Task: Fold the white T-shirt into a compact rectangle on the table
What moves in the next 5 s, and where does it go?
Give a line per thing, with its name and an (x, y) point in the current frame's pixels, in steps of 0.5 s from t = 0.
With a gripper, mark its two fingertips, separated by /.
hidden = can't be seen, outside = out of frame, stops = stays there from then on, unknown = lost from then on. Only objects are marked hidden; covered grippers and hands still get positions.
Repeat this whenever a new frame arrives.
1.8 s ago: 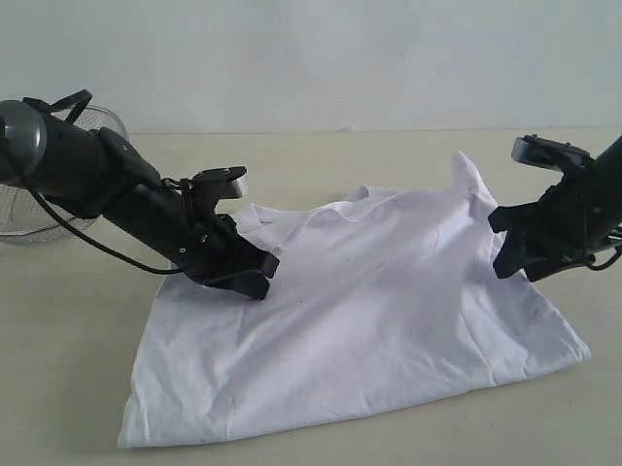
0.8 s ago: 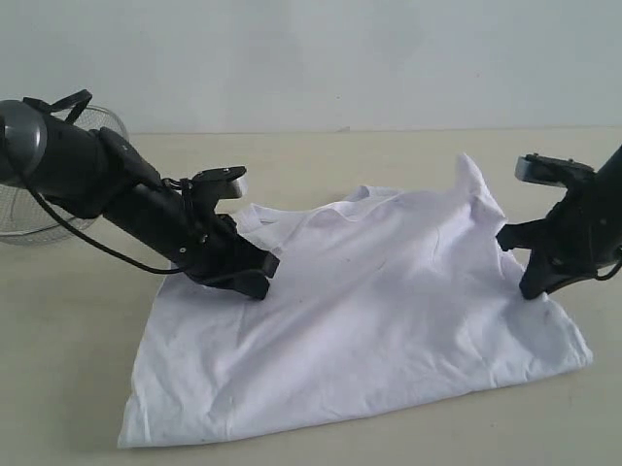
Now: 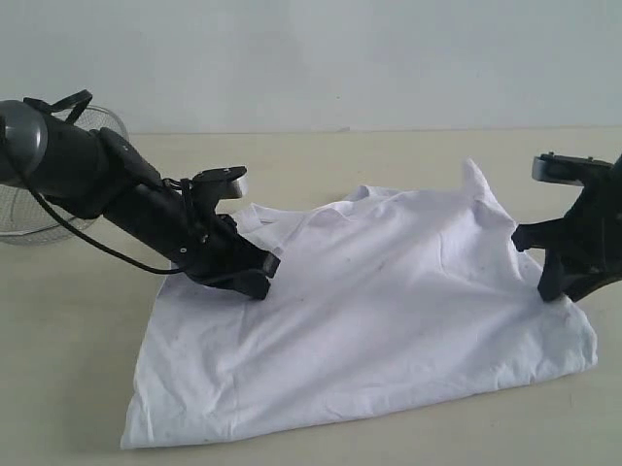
white T-shirt: (354, 311) (354, 311) (352, 311) (346, 310) (343, 310) (343, 310) (342, 309) (340, 307) stops
robot's left gripper: (266, 294)/(269, 295) (266, 294)/(269, 295) (260, 296)/(263, 296) (254, 292)/(257, 293) (233, 264)/(236, 264) (231, 272)/(233, 273) (220, 282)/(223, 282) (217, 264)/(220, 265) (186, 171)/(188, 172) (205, 259)/(207, 260) (219, 310)/(221, 311)
robot's right gripper: (537, 294)/(561, 296) (537, 216)/(538, 216) (461, 181)/(461, 181) (481, 156)/(481, 156) (423, 213)/(423, 213) (413, 275)/(413, 275) stops

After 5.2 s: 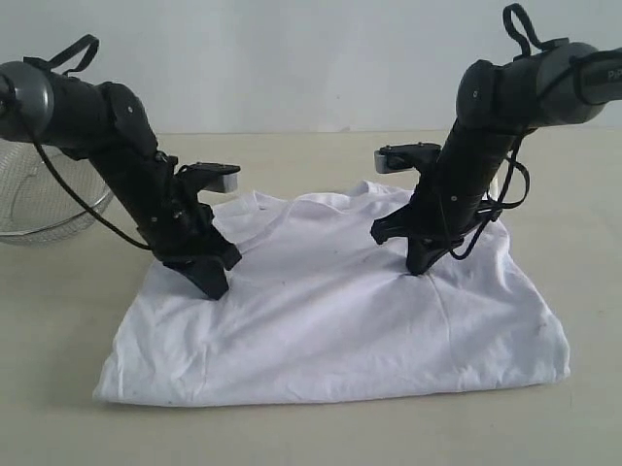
white T-shirt: (337, 302) (336, 300) (336, 300) (336, 299) (335, 298) (335, 298) (335, 298) (348, 297) (360, 297) (370, 296) (370, 296)
robot's left gripper: (218, 298)/(220, 299) (218, 288)/(220, 289) (218, 287)/(220, 288) (219, 263)/(221, 264) (218, 224)/(221, 225) (194, 155)/(196, 156) (202, 209)/(204, 210) (210, 223)/(212, 224) (203, 144)/(205, 145) (236, 184)/(238, 185) (283, 281)/(285, 282)
robot's right gripper: (411, 271)/(412, 271) (333, 262)/(333, 262) (329, 295)/(330, 295) (335, 302)/(335, 302) (335, 303)/(335, 303) (335, 304)/(335, 303) (335, 304)/(335, 303) (335, 303)/(335, 303) (339, 303)/(339, 303) (414, 277)/(415, 277) (484, 286)/(484, 286)

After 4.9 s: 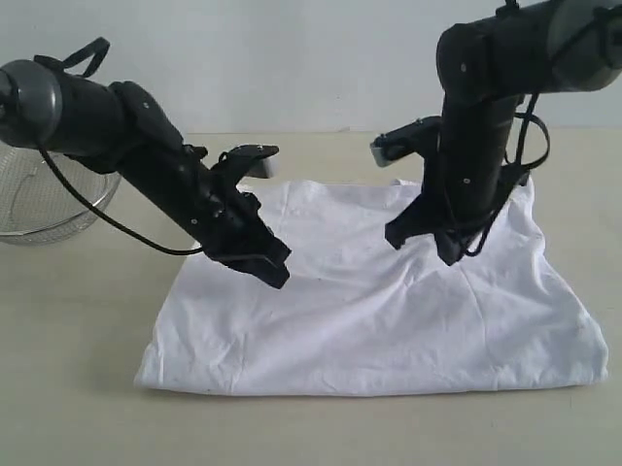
white T-shirt: (370, 296) (370, 296) (359, 305) (348, 314) (341, 320) stops
robot's left gripper: (284, 280)/(286, 281) (265, 304)/(268, 305) (257, 326)/(260, 327) (230, 358)/(233, 359) (228, 332)/(231, 333) (239, 221)/(242, 222) (219, 138)/(222, 139) (222, 145)/(226, 146) (232, 171)/(235, 172) (248, 201)/(251, 201) (246, 147)/(249, 148)
robot's right gripper: (451, 263)/(451, 263) (527, 352)/(527, 352) (531, 373)/(531, 373) (532, 382)/(533, 382) (526, 377)/(526, 377) (537, 307)/(537, 307) (544, 230)/(544, 230) (533, 240)/(533, 240) (532, 248)/(532, 248) (556, 204)/(556, 204) (528, 175)/(528, 175)

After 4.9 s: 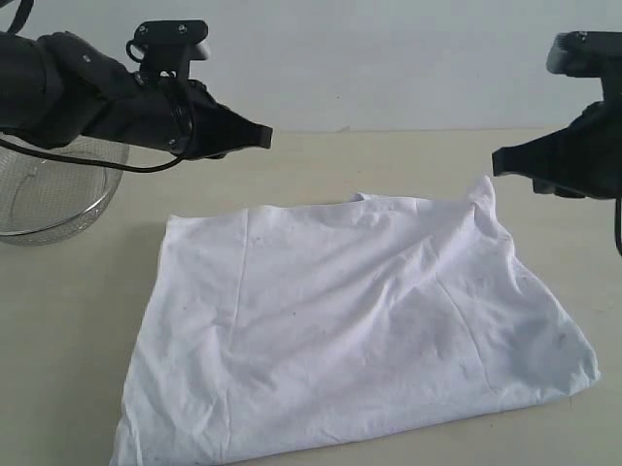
white T-shirt: (341, 322) (341, 322) (341, 322) (341, 322) (341, 322) (341, 322) (341, 322) (339, 322) (335, 319) (373, 302) (397, 301)
robot's left gripper: (240, 138)/(243, 139) (249, 208)/(252, 208) (239, 269)/(241, 269) (214, 274)/(216, 273) (216, 275)/(218, 274) (216, 280)/(219, 279) (223, 307)/(225, 306) (228, 304)/(230, 304) (228, 304)/(230, 304) (248, 308)/(251, 308) (264, 317)/(267, 317)
robot's right gripper: (538, 187)/(538, 187) (576, 173)/(576, 173) (540, 238)/(540, 238) (519, 261)/(519, 261) (520, 276)/(582, 277) (495, 266)/(555, 277) (475, 277)/(531, 293) (444, 289)/(483, 302) (465, 291)/(466, 291) (504, 268)/(506, 269) (533, 271)/(535, 271)

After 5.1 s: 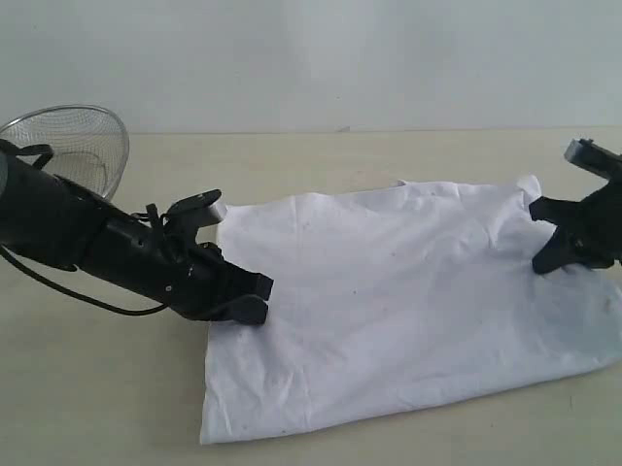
white T-shirt: (401, 301) (360, 311) (327, 314) (319, 317) (317, 317) (316, 317) (316, 317) stops
robot's left gripper: (265, 316)/(268, 316) (269, 311)/(272, 311) (269, 311)/(272, 311) (269, 309)/(272, 309) (269, 309)/(272, 309) (268, 312)/(270, 312) (250, 280)/(253, 281) (227, 242)/(230, 243) (234, 254)/(236, 254) (227, 215)/(230, 215) (224, 211)/(227, 211)
robot's right gripper: (536, 264)/(537, 265) (398, 247)/(399, 247) (319, 264)/(320, 264) (288, 278)/(289, 278) (277, 279)/(278, 279) (274, 279)/(276, 278) (274, 282)/(275, 282) (266, 305)/(268, 305) (263, 309)/(265, 308) (250, 306)/(279, 297) (248, 239)/(318, 223)

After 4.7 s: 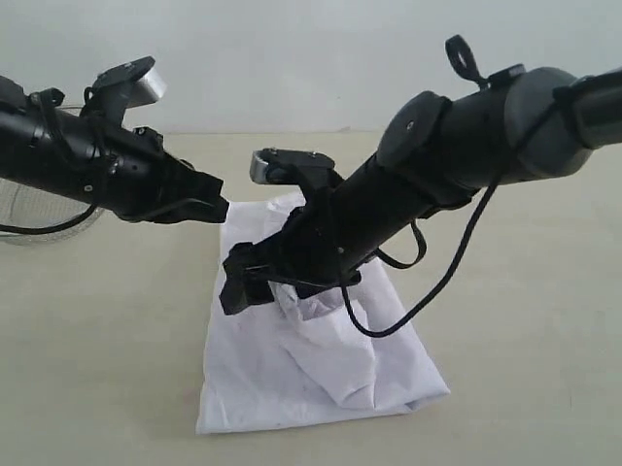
white T-shirt: (312, 319) (312, 319) (312, 319) (312, 319) (311, 319) (311, 319) (307, 318) (297, 316) stops
robot's left gripper: (224, 211)/(227, 211) (225, 211)/(228, 212) (283, 215)/(286, 215) (331, 227)/(334, 228) (323, 286)/(326, 287) (313, 282)/(316, 284) (262, 268)/(264, 270) (229, 228)/(231, 229) (184, 257)/(187, 258) (187, 232)/(190, 231) (157, 243)/(160, 243)
robot's right gripper: (222, 304)/(289, 292) (320, 240)/(358, 225) (446, 223)/(446, 223) (431, 297)/(431, 297) (407, 346)/(407, 346) (397, 331)/(397, 331) (373, 347)/(373, 347) (370, 367)/(371, 367) (364, 361)/(364, 361) (351, 337)/(352, 337) (363, 311)/(363, 311)

